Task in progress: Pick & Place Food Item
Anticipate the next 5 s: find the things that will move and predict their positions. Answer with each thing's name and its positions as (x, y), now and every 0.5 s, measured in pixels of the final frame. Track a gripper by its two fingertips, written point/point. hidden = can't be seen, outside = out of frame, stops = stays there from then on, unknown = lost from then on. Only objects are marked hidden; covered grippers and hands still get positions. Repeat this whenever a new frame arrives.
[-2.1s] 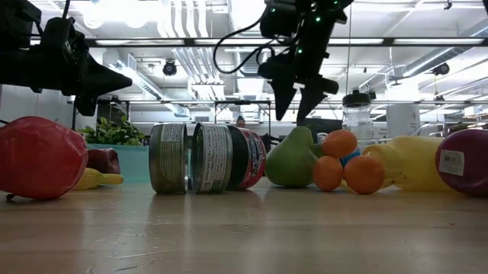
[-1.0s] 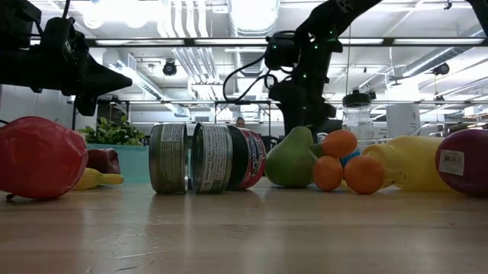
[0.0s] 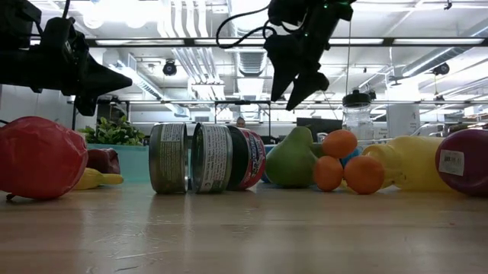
robot's right gripper: (273, 100)/(288, 110) (274, 105)/(288, 114) (275, 107)/(289, 116) (281, 115)/(297, 123) (334, 119)/(344, 120) (363, 141)/(369, 137) (362, 161)/(367, 156) (359, 168)/(364, 159) (361, 178)/(365, 170) stops

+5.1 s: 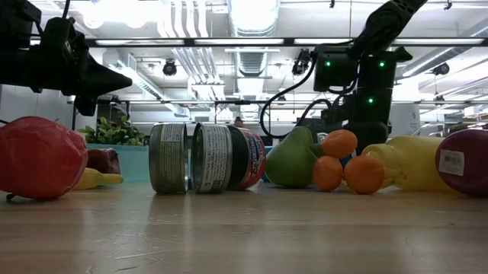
blue water bottle: (314, 164) (313, 156) (312, 149) (328, 139) (354, 128) (352, 128) (351, 123) (358, 106) (365, 88) (380, 82) (392, 90)
robot's right gripper: (362, 175)/(363, 173) (360, 174)/(361, 173) (360, 148)/(361, 147) (376, 103)/(376, 104) (392, 85)/(392, 87) (392, 86)/(393, 88) (392, 79)/(393, 81) (397, 61)/(399, 64) (415, 44)/(418, 47) (429, 41)/(434, 44) (435, 48)/(442, 50)

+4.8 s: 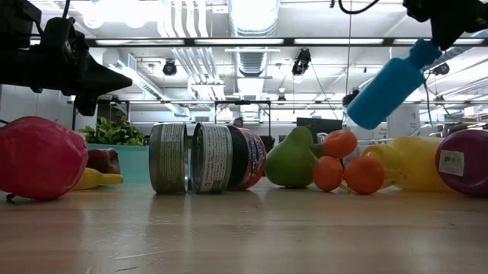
blue water bottle: (390, 88) (394, 92) (408, 99) (422, 106) (428, 113) (424, 110) (418, 116) (412, 120) (419, 128) (421, 134) (419, 137)
robot's right gripper: (438, 46)/(443, 49) (434, 49)/(441, 51) (438, 53)/(446, 54) (447, 61)/(457, 62) (453, 70)/(464, 70) (444, 66)/(454, 66) (432, 79)/(442, 79) (422, 77)/(431, 77) (427, 86)/(436, 85) (425, 91)/(434, 90) (423, 90)/(431, 89)

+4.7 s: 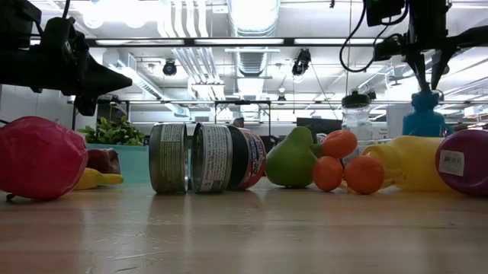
blue water bottle: (423, 136) (414, 137) (406, 138) (409, 137) stops
robot's right gripper: (424, 90)/(432, 90) (422, 90)/(430, 89) (416, 91)/(423, 90) (414, 92)/(421, 91) (385, 52)/(391, 53) (385, 27)/(387, 30) (372, 24)/(369, 35) (390, 66)/(370, 84) (374, 103)/(355, 111) (383, 109)/(352, 115) (391, 141)/(354, 139)

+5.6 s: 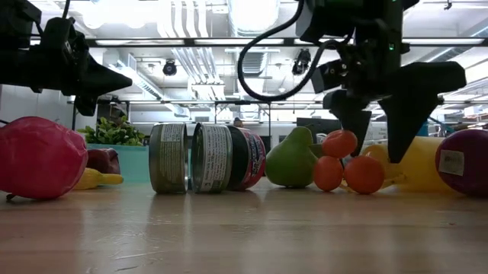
yellow water bottle: (427, 164) (427, 164) (427, 164) (427, 164) (427, 162) (423, 160) (396, 128) (356, 97) (344, 84) (358, 85) (350, 85)
robot's right gripper: (395, 162)/(357, 157) (399, 172)/(358, 168) (405, 175)/(363, 170) (401, 175)/(361, 169) (392, 174)/(367, 169) (384, 170)/(363, 165) (342, 117)/(335, 113) (311, 61)/(320, 63) (322, 40)/(337, 44) (335, 46)/(353, 48) (331, 51)/(349, 53)

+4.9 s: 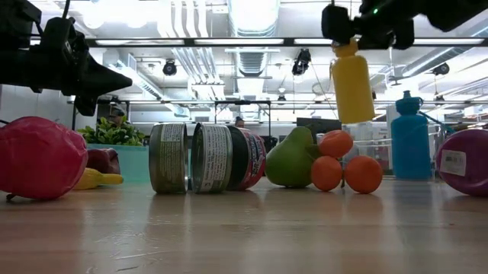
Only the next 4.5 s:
yellow water bottle: (352, 82) (345, 97) (339, 112) (332, 127) (333, 135) (334, 137) (336, 137) stops
robot's right gripper: (332, 45)/(350, 48) (323, 60)/(341, 61) (317, 75)/(335, 75) (316, 90)/(334, 92) (318, 99)/(336, 102) (318, 99)/(337, 102) (316, 98)/(339, 101) (316, 76)/(339, 79) (327, 32)/(349, 36) outside

